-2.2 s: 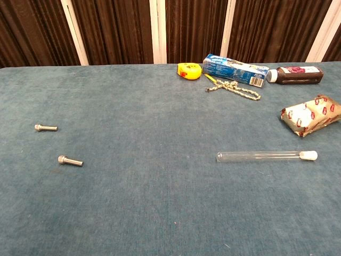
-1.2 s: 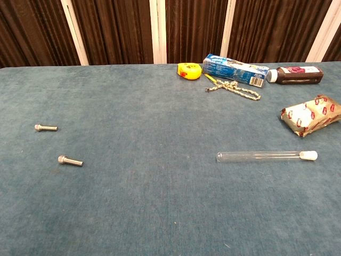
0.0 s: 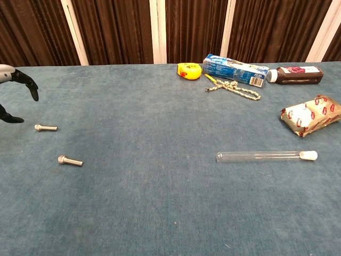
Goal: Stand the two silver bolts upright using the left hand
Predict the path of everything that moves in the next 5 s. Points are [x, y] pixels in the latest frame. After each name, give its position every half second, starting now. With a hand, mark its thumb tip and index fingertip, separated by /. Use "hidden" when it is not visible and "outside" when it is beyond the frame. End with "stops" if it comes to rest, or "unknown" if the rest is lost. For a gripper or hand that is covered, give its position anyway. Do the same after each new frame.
silver bolt: [46, 128] [46, 128] [46, 128] [46, 128] [46, 128] [50, 125] [54, 120] [58, 121] stops
left robot hand: [23, 121]/[37, 100] [40, 130]/[47, 115] [50, 129]/[55, 117] [52, 132]/[56, 122] [54, 132]/[57, 126] [56, 129]/[57, 123] [56, 122]/[56, 117] [55, 118]/[55, 113] [55, 119]/[55, 114] [54, 119]/[62, 103] [55, 111]/[70, 88]

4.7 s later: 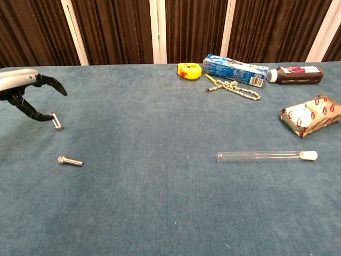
silver bolt: [70, 161] [70, 161] [70, 161] [70, 161] [70, 161] [70, 161] [70, 160] [71, 159] [80, 146] [90, 137] [92, 136]
left robot hand: [53, 117]/[66, 95] [56, 106]/[73, 84] [61, 136]/[74, 119] [66, 157]/[76, 144] [72, 164]/[81, 152] [75, 167]/[83, 158] [77, 167]/[82, 160] [79, 165]/[81, 159] [86, 149]/[87, 143] [94, 137]/[93, 129] [94, 134]/[93, 127]

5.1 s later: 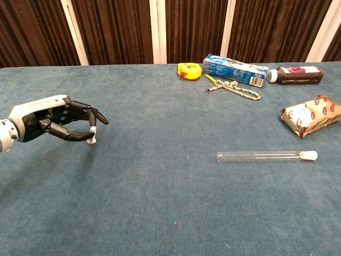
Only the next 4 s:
silver bolt: [92, 135] [92, 145] [87, 150] [86, 153] [82, 154] [78, 156] stops
left robot hand: [94, 134]/[93, 127] [93, 143]/[93, 137] [89, 149]/[89, 142] [88, 152]/[88, 144] [83, 152]/[84, 144] [80, 149]/[83, 139] [85, 131]/[96, 116] [67, 99]/[82, 75] outside

